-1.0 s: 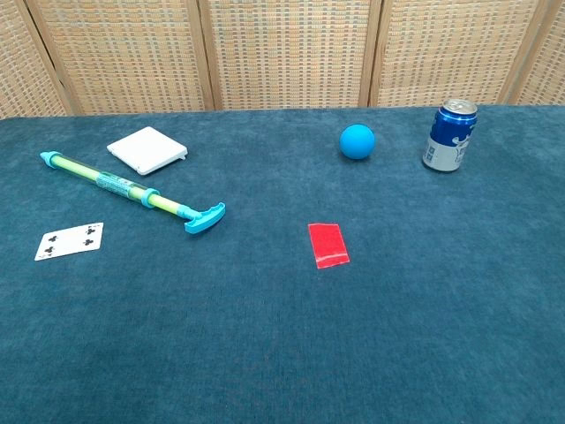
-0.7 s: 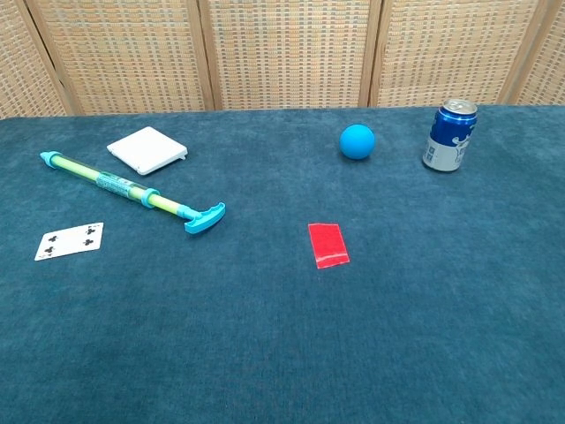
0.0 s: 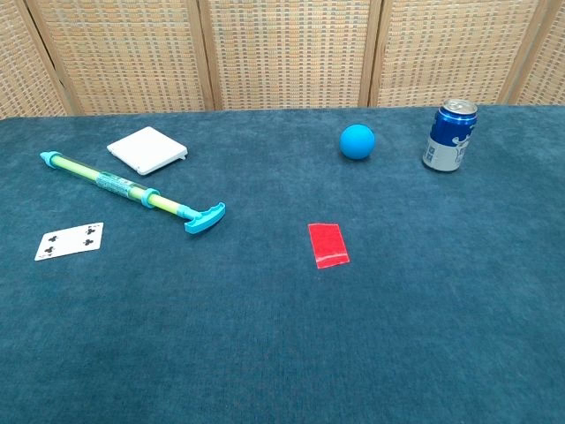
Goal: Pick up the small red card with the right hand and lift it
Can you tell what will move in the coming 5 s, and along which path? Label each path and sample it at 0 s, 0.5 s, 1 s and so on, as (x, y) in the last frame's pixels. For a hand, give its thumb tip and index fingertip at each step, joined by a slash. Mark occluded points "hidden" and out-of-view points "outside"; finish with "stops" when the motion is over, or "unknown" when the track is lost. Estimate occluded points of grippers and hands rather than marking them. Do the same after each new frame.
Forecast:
right robot hand: outside outside (464, 214)/(433, 109) (387, 255)/(362, 152) (345, 276)/(325, 178) (334, 274)/(317, 184) (330, 266)/(315, 183) (332, 254)/(316, 177) (340, 241)/(320, 164) (342, 272)/(320, 189) (335, 265)/(319, 191)

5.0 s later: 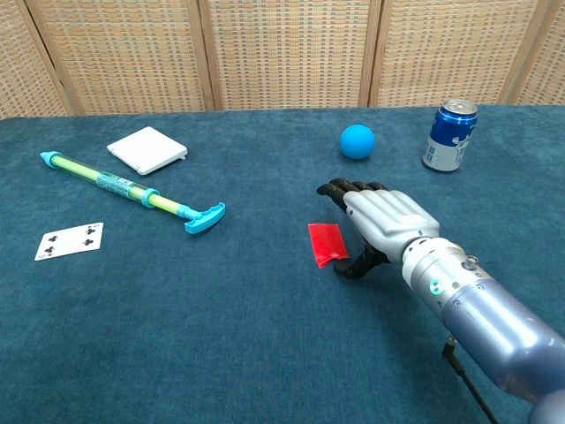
small red card: (328, 243) (328, 242) (328, 242) (328, 242) (328, 242) (326, 241) (324, 240) (320, 235) (313, 227) (317, 212) (319, 170)
right robot hand: (335, 265)/(319, 191) (336, 258)/(333, 225) (338, 258)/(339, 241) (338, 257)/(339, 249) (337, 256)/(338, 248) (334, 253)/(334, 244) (327, 246)/(326, 239) (316, 234)/(313, 226) (311, 220)/(308, 214) (315, 201)/(313, 195) (320, 162)/(319, 156)

